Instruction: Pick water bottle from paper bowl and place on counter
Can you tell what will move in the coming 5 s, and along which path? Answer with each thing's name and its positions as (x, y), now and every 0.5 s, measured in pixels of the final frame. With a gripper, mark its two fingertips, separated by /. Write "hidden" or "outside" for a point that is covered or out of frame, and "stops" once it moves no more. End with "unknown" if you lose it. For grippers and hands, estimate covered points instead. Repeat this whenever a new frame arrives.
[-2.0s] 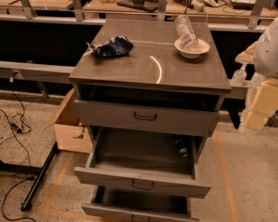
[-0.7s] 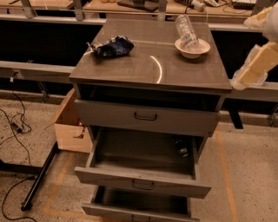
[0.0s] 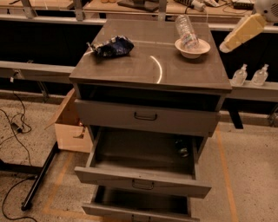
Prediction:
robot gripper: (222, 49)/(232, 29) (222, 47)/(232, 28) (217, 45)/(227, 29) (216, 39)/(226, 24) (208, 37)/(217, 23) (196, 39)/(205, 24) (182, 40)/(192, 24) (176, 38)/(183, 25) (171, 39)/(178, 26) (170, 40)/(179, 28) (172, 39)/(180, 28)

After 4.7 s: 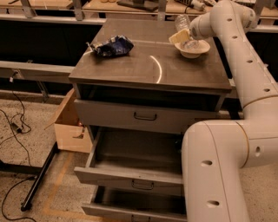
clear plastic water bottle: (187, 33) (185, 32) (184, 30) (185, 25) (190, 19) (189, 22) (182, 34) (175, 47) (172, 57) (171, 64) (171, 69)
robot gripper: (170, 41)/(179, 29) (173, 38)/(181, 28) (176, 36)/(182, 27) (180, 29)/(186, 22) (183, 23)/(190, 16) (182, 26)/(190, 19) (176, 38)/(182, 31) (170, 51)/(176, 44) (167, 61)/(174, 54) (166, 69)/(173, 62) (165, 75)/(172, 67)

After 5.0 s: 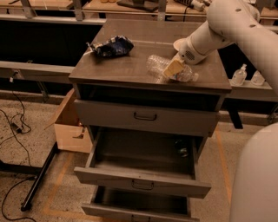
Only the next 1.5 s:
robot gripper: (165, 75)/(172, 67) (163, 80)/(172, 63) (176, 77)/(184, 56) (189, 73)/(196, 51)

